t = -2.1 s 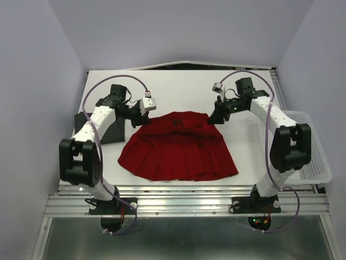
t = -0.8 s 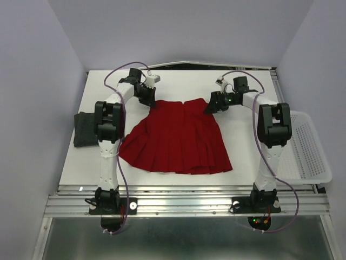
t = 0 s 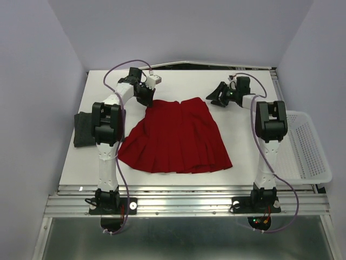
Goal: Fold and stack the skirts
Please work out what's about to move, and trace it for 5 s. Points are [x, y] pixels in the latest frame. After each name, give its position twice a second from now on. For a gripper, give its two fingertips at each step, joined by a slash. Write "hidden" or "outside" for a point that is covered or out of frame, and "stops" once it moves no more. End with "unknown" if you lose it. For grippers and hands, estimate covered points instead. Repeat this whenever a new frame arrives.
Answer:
red pleated skirt: [177, 140] [175, 141] [178, 132] [188, 95] [203, 92] [187, 100] [185, 118] [188, 139] stops
robot's left gripper: [152, 106]/[152, 106] [151, 106]/[151, 106] [153, 102]/[153, 102] [152, 62]/[152, 62] [173, 81]/[173, 81] [149, 72]/[149, 72] [141, 97]/[141, 97] [150, 98]/[150, 98] [143, 79]/[152, 82] [138, 117]/[146, 119] [137, 127]/[143, 128]
robot's right gripper: [206, 98]/[210, 102] [199, 105]/[201, 106] [206, 93]/[206, 93] [220, 64]/[220, 64] [215, 55]/[215, 55] [223, 61]/[223, 61] [226, 81]/[226, 81] [217, 90]/[217, 90] [210, 84]/[219, 82] [204, 112]/[210, 110] [208, 121]/[214, 118]

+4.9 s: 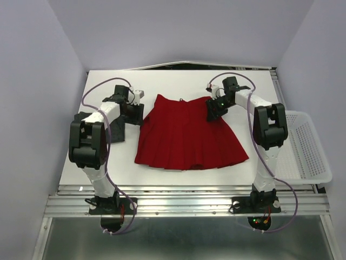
red pleated skirt: [187, 137] [187, 137] [185, 138] [187, 143] [189, 147] [186, 135] [185, 132] [183, 131] [173, 129] [170, 128] [170, 128]
robot's left gripper: [136, 124]/[143, 125] [143, 133]/[145, 134] [140, 118]/[140, 118] [131, 115]/[138, 118] [155, 139]/[159, 141] [165, 104]/[169, 106] [157, 97]/[163, 102] [164, 140]/[168, 144] [151, 114]/[156, 116] [160, 128]/[164, 131] [188, 138]/[190, 147]
robot's right gripper: [208, 121]/[214, 118] [209, 121]/[215, 118] [213, 123]/[218, 120] [215, 129]/[219, 126] [206, 126]/[209, 124] [211, 130]/[214, 128] [198, 133]/[201, 131] [219, 135]/[222, 131] [199, 152]/[201, 150] [198, 104]/[204, 101] [209, 105]/[217, 102]

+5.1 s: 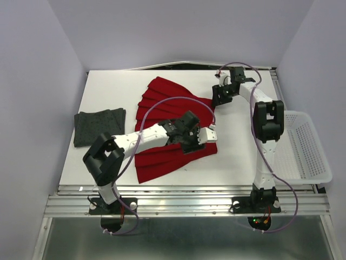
red pleated skirt: [170, 128] [169, 128] [169, 129] [169, 133] [169, 134] [172, 136] [186, 153] [186, 155] [186, 155] [186, 157] [175, 142]
robot's left gripper: [192, 141]/[194, 151] [203, 147]/[203, 157] [206, 155]/[206, 155] [208, 159]/[207, 170] [171, 104]/[177, 112] [167, 135]/[169, 139] [184, 163]/[185, 168] [162, 86]/[171, 98] [158, 109]/[164, 119] [153, 125]/[156, 132] [147, 93]/[147, 93]
robot's right gripper: [211, 106]/[216, 104] [209, 108]/[210, 108] [210, 108]/[210, 108] [209, 112]/[209, 112] [208, 98]/[216, 98] [204, 108]/[210, 107] [209, 119]/[209, 119] [212, 121]/[212, 121] [211, 121]/[211, 121] [211, 121]/[211, 121] [204, 109]/[204, 109]

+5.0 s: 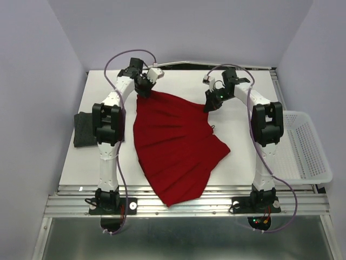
red pleated skirt: [175, 144] [170, 126] [172, 136] [172, 142] [171, 142] [171, 142] [170, 142] stops
robot's left gripper: [148, 95]/[148, 95] [142, 95]/[142, 95] [151, 132]/[151, 132] [145, 144]/[150, 157] [157, 130]/[163, 142] [178, 139]/[183, 147] [178, 138]/[183, 145] [190, 113]/[198, 120] [191, 124]/[199, 131] [195, 128]/[195, 128] [197, 127]/[197, 127]
robot's right gripper: [205, 111]/[205, 111] [205, 98]/[205, 98] [211, 114]/[211, 114] [213, 137]/[215, 127] [211, 134]/[216, 128] [211, 145]/[214, 145] [204, 120]/[208, 120] [204, 117]/[206, 118] [202, 132]/[202, 133] stops

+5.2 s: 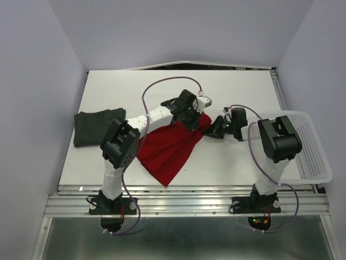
red pleated skirt: [168, 144] [168, 143] [168, 143] [169, 143] [170, 144] [170, 144] [172, 146] [177, 136] [181, 124] [182, 120] [179, 126]
robot's left gripper: [198, 129]/[198, 129] [198, 133]/[201, 135] [189, 119]/[195, 126] [164, 142]/[169, 150] [159, 154]/[160, 155] [176, 166]/[176, 171] [161, 142]/[165, 147] [167, 124]/[171, 127] [163, 100]/[174, 110] [151, 101]/[165, 111] [162, 125]/[169, 140]
robot's right gripper: [203, 132]/[203, 132] [205, 134]/[205, 134] [208, 112]/[208, 112] [197, 124]/[197, 125] [199, 128]/[199, 128] [200, 129]/[200, 129] [201, 132]/[202, 132] [200, 151]/[202, 152] [202, 101]/[208, 101] [209, 121]/[213, 121] [196, 143]/[203, 145]

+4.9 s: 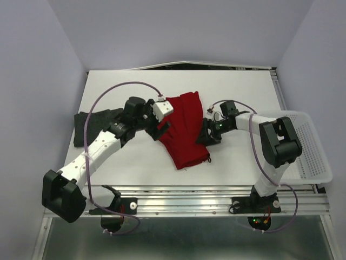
red pleated skirt: [179, 126] [179, 126] [179, 126] [179, 126] [178, 127] [177, 131] [176, 137] [175, 144] [174, 146] [173, 142] [172, 141]
robot's left gripper: [156, 116]/[166, 131] [172, 150]/[174, 169] [172, 155]/[170, 170] [184, 154]/[182, 168] [192, 156]/[190, 164] [194, 160]/[194, 160] [189, 169]/[189, 169] [188, 150]/[188, 150] [178, 129]/[178, 129] [176, 127]/[176, 127] [173, 122]/[175, 125]
robot's right gripper: [196, 142]/[203, 145] [196, 135]/[199, 135] [189, 148]/[192, 147] [188, 148]/[191, 148] [188, 149]/[190, 149] [183, 140]/[190, 140] [183, 111]/[191, 108] [183, 128]/[186, 126] [183, 133]/[185, 131] [183, 133]/[186, 131] [201, 121]/[207, 119]

